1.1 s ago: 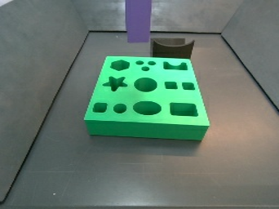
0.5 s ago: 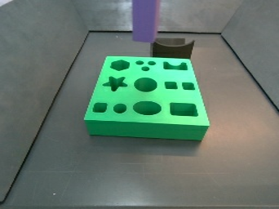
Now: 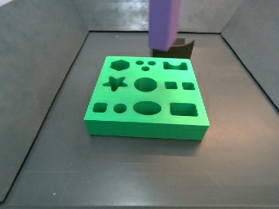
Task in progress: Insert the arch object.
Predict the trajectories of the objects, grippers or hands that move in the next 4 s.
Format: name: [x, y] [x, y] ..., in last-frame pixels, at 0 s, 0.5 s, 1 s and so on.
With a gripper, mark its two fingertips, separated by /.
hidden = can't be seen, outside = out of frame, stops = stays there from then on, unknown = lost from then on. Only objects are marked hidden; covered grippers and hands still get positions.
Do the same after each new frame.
purple arch block: [165, 15] [183, 24] [194, 28] [199, 30] [199, 31] [191, 33] [182, 38] [177, 45] [175, 53]
gripper: outside outside [196, 7]/[182, 2] [199, 13]/[190, 7] [188, 14]/[184, 8] [177, 19]/[177, 12] [173, 24]/[172, 18] [168, 33]/[168, 26] [167, 42]/[167, 36]

